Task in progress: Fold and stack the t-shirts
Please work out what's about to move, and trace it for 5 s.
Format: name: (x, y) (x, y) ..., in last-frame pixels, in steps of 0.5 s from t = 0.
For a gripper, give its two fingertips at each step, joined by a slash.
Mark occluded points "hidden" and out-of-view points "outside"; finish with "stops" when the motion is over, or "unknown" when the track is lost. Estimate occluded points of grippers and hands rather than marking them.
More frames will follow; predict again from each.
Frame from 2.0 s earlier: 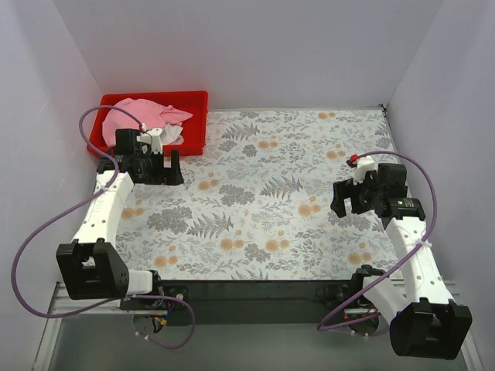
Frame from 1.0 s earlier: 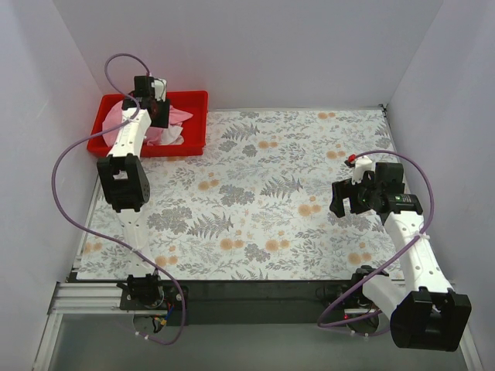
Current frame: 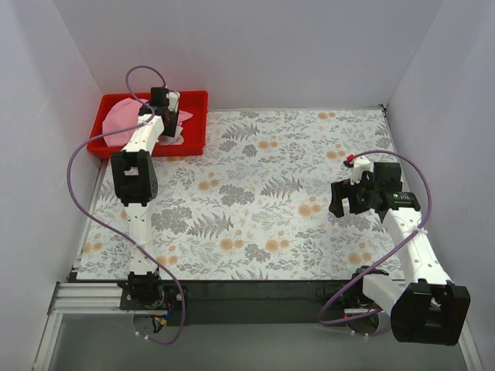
pink t-shirt: (144, 121) (144, 121) (144, 119) (149, 78) (218, 128) (254, 243) (254, 243) (254, 243) (264, 235) (272, 226) (272, 223)
robot's left gripper: (162, 133)/(170, 135) (159, 129)/(163, 130) (156, 117)/(158, 118) (130, 7)/(132, 7) (178, 5)/(180, 6) (158, 141)/(174, 139) (197, 208)/(209, 211) (198, 209)/(209, 210) (207, 204)/(211, 206) stops
robot's right gripper: (330, 208)/(353, 201) (330, 208)/(352, 201) (330, 208)/(353, 201) (331, 207)/(354, 199) (334, 203)/(357, 196) (327, 203)/(346, 191) (296, 250)/(300, 230) (288, 262)/(288, 248) (300, 243)/(301, 235) (318, 206)/(323, 198) (283, 251)/(283, 243)

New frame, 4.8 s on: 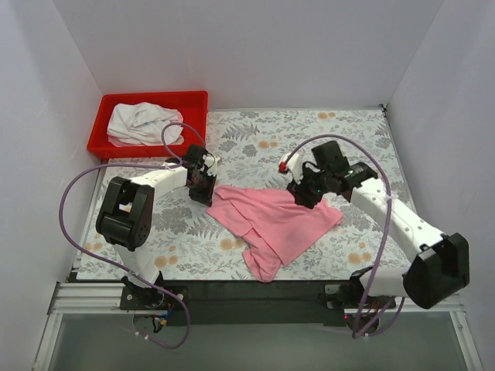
robot's right gripper: (295, 204)/(300, 194) (284, 267)/(284, 257) (284, 268)/(285, 256) (287, 252)/(287, 252) (300, 233)/(300, 233) (295, 234)/(299, 223) (292, 237)/(297, 225) (286, 241)/(289, 231) (288, 242)/(292, 231) (295, 230)/(295, 230) (298, 225)/(298, 225)

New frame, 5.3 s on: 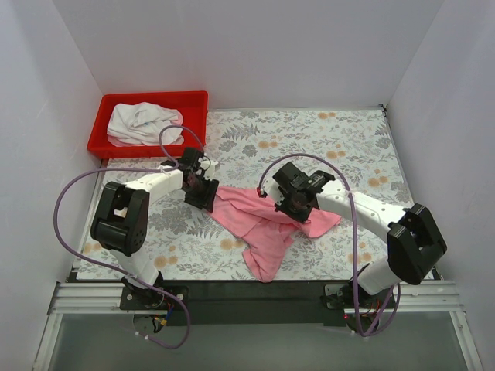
pink t-shirt: (271, 221) (271, 221) (271, 220) (276, 204) (281, 188) (286, 130) (282, 106) (296, 119) (300, 56) (289, 116) (289, 170)
robot's left gripper: (203, 208)/(213, 211) (210, 209)/(212, 210) (210, 209)/(211, 210) (204, 206)/(206, 207) (200, 145)/(201, 146) (181, 81)/(183, 82) (158, 66)/(161, 67) (188, 56)/(190, 57) (200, 15)/(201, 16) (212, 144)/(213, 145) (214, 208)/(215, 209)
robot's right gripper: (298, 219)/(298, 219) (299, 219)/(299, 219) (300, 222)/(301, 221) (310, 210)/(310, 210) (348, 135)/(348, 135) (397, 77)/(397, 77) (435, 48)/(435, 48) (422, 42)/(422, 42) (434, 0)/(434, 0) (381, 143)/(381, 143) (370, 201)/(370, 201)

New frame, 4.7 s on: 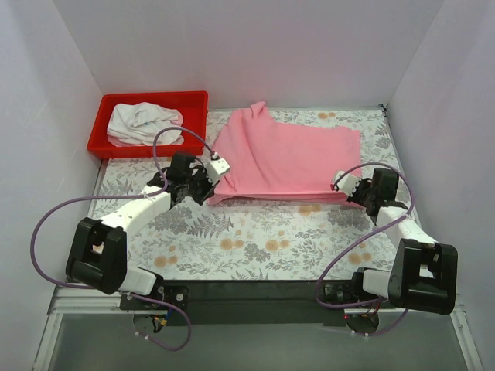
pink t-shirt: (286, 158) (291, 179) stops
robot's left gripper: (213, 193)/(214, 194) (212, 233)/(213, 242) (211, 205)/(213, 209) (207, 213)/(210, 216) (192, 238)/(194, 241) (223, 198)/(226, 201) (228, 194)/(233, 198) stops
robot's right gripper: (366, 191)/(366, 191) (368, 227)/(371, 208) (366, 203)/(370, 196) (361, 207)/(366, 204) (365, 194)/(370, 192) (365, 174)/(372, 169) (375, 183)/(383, 180) (373, 192)/(381, 193) (374, 188)/(383, 189) (377, 190)/(380, 191) (380, 195)/(380, 195)

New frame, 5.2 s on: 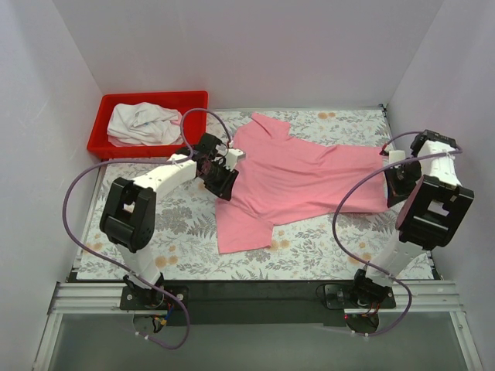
pink t-shirt: (292, 180) (299, 186) (300, 186) (300, 189) (302, 195) (302, 195) (302, 195) (300, 197) (298, 200) (296, 203) (296, 203)
robot's left gripper: (225, 196)/(230, 199) (218, 215)/(222, 220) (223, 228)/(226, 233) (217, 248)/(219, 253) (216, 250)/(218, 256) (226, 217)/(231, 222) (220, 245)/(223, 249) (226, 235)/(230, 241) (225, 242)/(227, 247) (216, 261)/(218, 267) (226, 148)/(236, 156)
robot's right gripper: (389, 206)/(389, 206) (389, 240)/(389, 240) (391, 239)/(391, 239) (394, 241)/(394, 241) (396, 241)/(405, 237) (386, 216)/(392, 214) (383, 220)/(388, 218) (380, 207)/(386, 205) (371, 204)/(376, 202) (373, 209)/(378, 207) (370, 162)/(387, 155)

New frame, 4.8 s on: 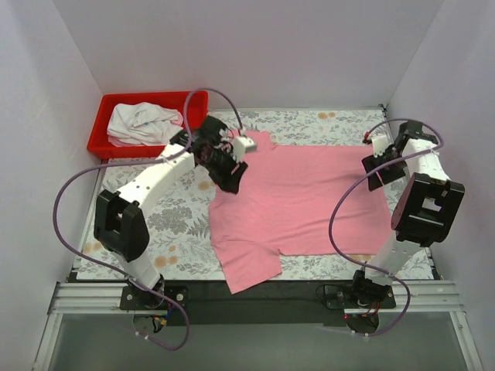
robot's left gripper: (231, 185)/(238, 193) (231, 132)/(242, 135) (228, 136)/(236, 138) (228, 137)/(236, 139) (228, 141)/(236, 144) (230, 137)/(238, 139) (235, 137)/(237, 137) (232, 137)/(233, 137) (233, 133)/(234, 133) (229, 138)/(230, 139) (226, 157)/(227, 157)
robot's right gripper: (370, 190)/(383, 184) (370, 147)/(383, 143) (372, 148)/(381, 146) (370, 148)/(377, 147) (370, 146)/(370, 146) (370, 146)/(370, 146) (370, 145)/(370, 145) (373, 141)/(373, 141) (377, 136)/(377, 136) (382, 142)/(382, 142) (384, 150)/(384, 150)

